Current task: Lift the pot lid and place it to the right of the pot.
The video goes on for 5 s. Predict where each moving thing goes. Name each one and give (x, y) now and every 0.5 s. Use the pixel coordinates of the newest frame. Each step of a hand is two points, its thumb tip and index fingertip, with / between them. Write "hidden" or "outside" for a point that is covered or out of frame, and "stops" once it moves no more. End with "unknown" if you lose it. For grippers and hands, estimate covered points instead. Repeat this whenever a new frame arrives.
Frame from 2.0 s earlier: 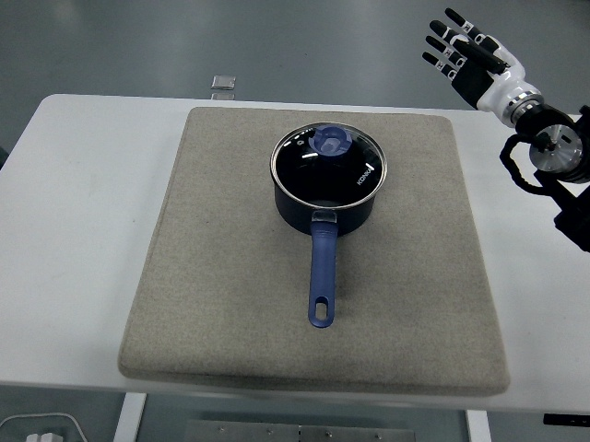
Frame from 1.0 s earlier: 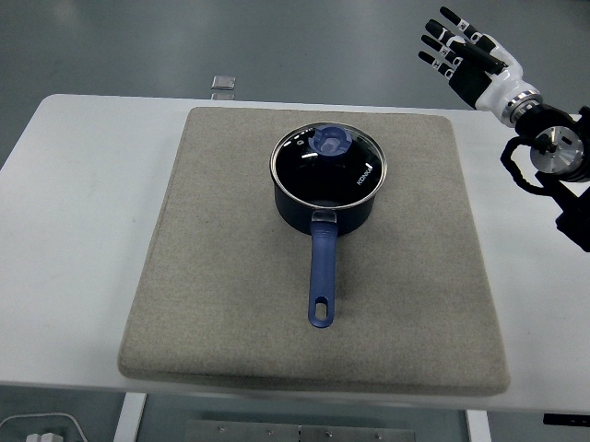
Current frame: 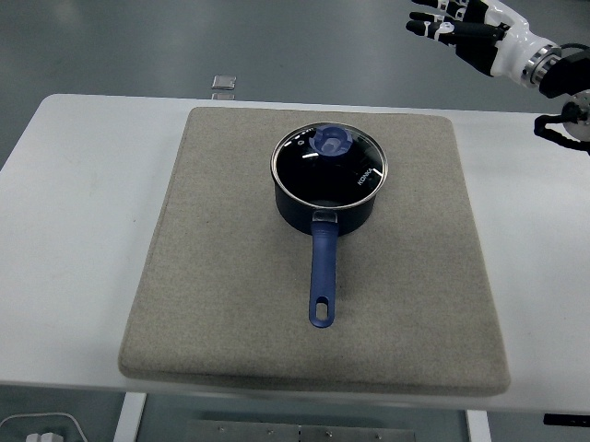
white and black robot hand: (407, 26)/(412, 0) (361, 71)/(351, 11) (353, 122)/(319, 63) (357, 145)/(308, 99) (354, 153)/(300, 112) (356, 161)/(299, 125) (357, 158)/(298, 122) (354, 161)/(301, 133) (351, 159)/(304, 137) stops

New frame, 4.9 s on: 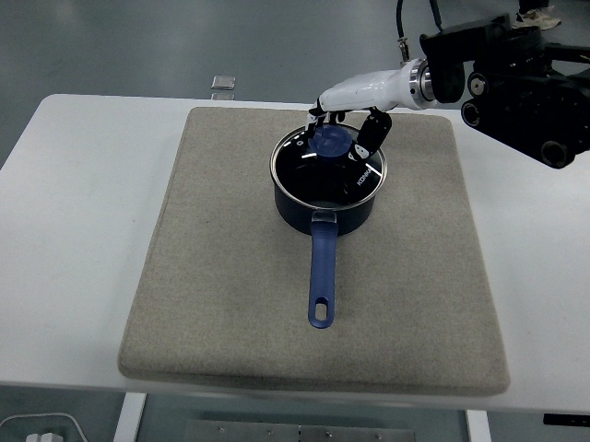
glass lid with blue knob: (328, 166) (328, 167) (327, 168) (329, 168) (329, 167) (329, 157) (336, 146) (361, 129) (396, 125) (416, 136) (413, 150)
white and black robot hand: (349, 158)/(306, 138) (349, 159)/(306, 139) (348, 160)/(305, 140) (348, 160)/(306, 141) (348, 160)/(308, 139) (350, 149)/(309, 125) (357, 137)/(316, 114) (379, 121)/(344, 96) (410, 118)/(381, 93) (429, 130)/(403, 105) (428, 145)/(404, 120)

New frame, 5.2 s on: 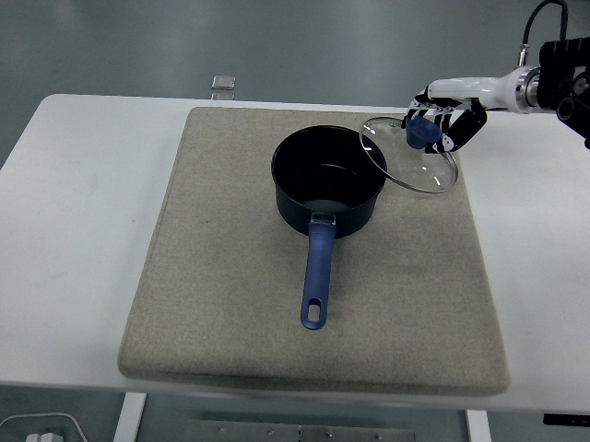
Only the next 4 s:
glass lid with blue knob: (409, 155) (421, 145) (431, 152) (421, 166) (421, 171) (422, 177) stops
white and black robot hand: (426, 150)/(403, 125) (438, 141)/(416, 116) (446, 148)/(424, 124) (433, 164)/(411, 140) (434, 167)/(411, 140) (434, 166)/(404, 121) (420, 133)/(397, 82) (401, 76)/(399, 21) (408, 34)/(416, 2)

